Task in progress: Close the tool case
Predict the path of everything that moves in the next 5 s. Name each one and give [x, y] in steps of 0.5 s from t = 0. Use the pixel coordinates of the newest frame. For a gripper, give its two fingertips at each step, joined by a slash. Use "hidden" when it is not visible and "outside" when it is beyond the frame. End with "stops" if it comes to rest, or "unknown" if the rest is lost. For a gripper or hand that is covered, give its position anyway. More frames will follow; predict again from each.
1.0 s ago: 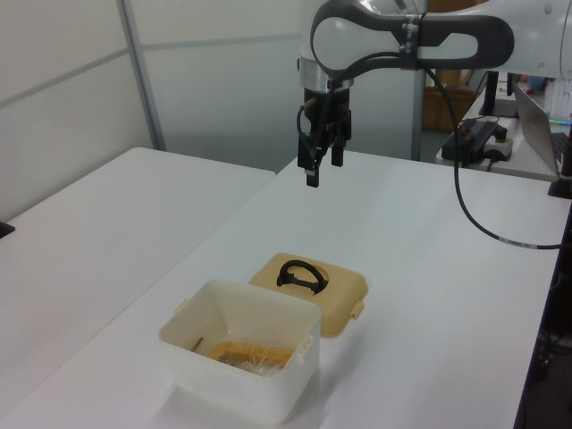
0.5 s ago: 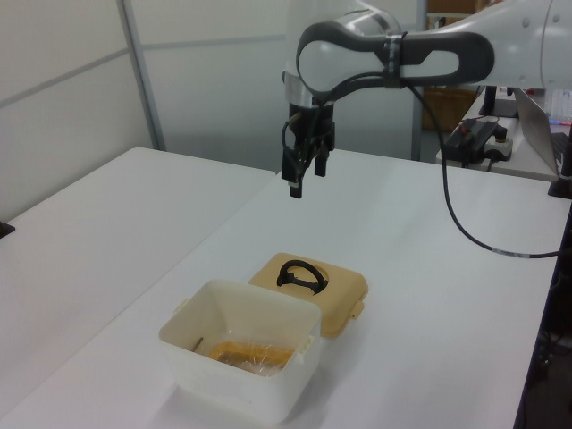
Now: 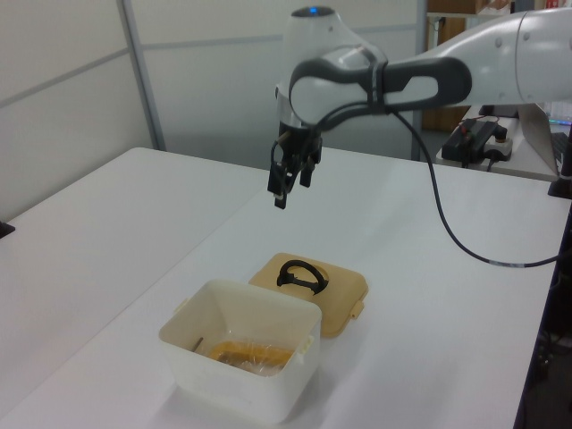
tan lid with black handle: [307, 291] [307, 291] [307, 291] [307, 291] [307, 291] [307, 291] [305, 290] [319, 222] [293, 238] [264, 278] [252, 294]
gripper: [304, 187]/[281, 207] [314, 216]/[291, 238] [319, 246]/[297, 269] [317, 258]/[296, 281] [310, 262]/[293, 282] [304, 264]/[297, 273] [301, 267]/[299, 270] [318, 191]/[316, 193] [299, 202]/[296, 204] [258, 248]/[255, 251] [252, 255]/[249, 258]

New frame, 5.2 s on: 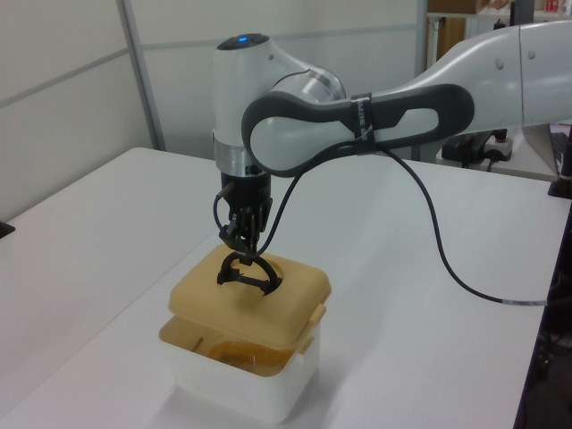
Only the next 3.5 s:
tan lid with black handle: [250, 295] [240, 319] [243, 319] stops
gripper: [249, 260]/[246, 263] [238, 282]/[234, 285] [240, 279]/[231, 288] [248, 266]/[223, 291] [260, 232]/[230, 257] [313, 166]/[285, 185] [351, 159]/[325, 180] [349, 161]/[322, 180]

